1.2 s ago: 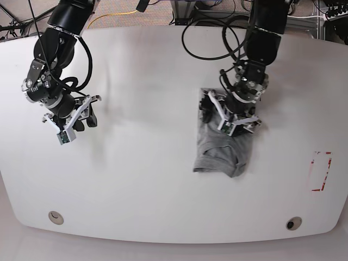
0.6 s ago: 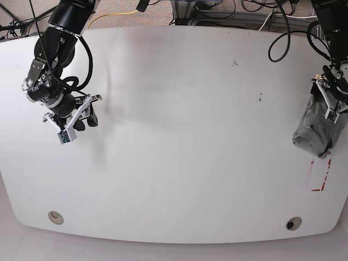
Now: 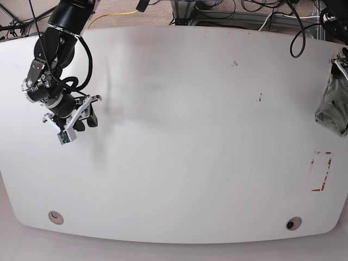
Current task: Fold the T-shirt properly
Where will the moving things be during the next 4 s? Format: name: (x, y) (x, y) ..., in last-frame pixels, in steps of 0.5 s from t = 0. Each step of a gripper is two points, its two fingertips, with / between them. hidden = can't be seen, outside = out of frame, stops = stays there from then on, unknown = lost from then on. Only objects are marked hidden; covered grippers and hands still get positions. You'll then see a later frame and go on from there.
robot's left gripper: outside/(337, 82) (343, 129)/(319, 121) (297, 133)/(270, 128) (286, 78)/(257, 73) (278, 19)/(250, 13) outside outside (244, 6)/(228, 5) (246, 11)/(230, 10)
robot's right gripper: (94, 127)/(84, 130) (91, 134)/(80, 138) (85, 134)/(74, 137) (97, 70)/(87, 73) (102, 18)/(92, 20) outside outside (137, 2)/(128, 1) (133, 9)/(124, 9)

